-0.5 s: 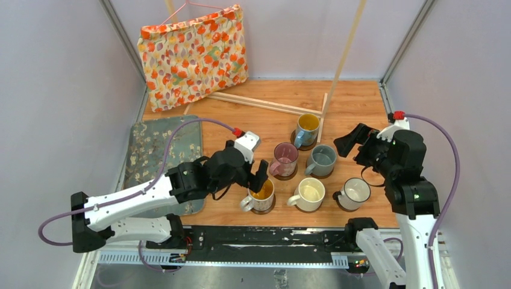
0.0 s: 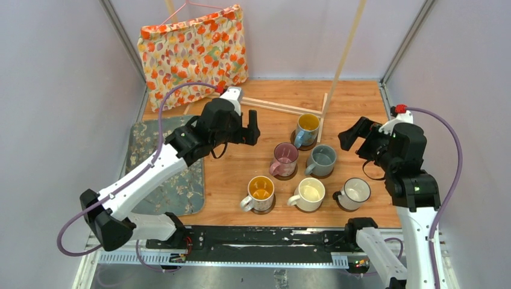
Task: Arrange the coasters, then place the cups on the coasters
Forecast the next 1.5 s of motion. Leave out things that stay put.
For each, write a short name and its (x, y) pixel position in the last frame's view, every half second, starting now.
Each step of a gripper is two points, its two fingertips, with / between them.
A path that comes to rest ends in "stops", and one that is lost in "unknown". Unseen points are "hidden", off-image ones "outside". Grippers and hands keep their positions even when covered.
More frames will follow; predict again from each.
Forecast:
robot's left gripper: (236, 129)/(260, 133) (231, 121)/(256, 125) (226, 120)/(251, 124) (224, 122)/(249, 126)

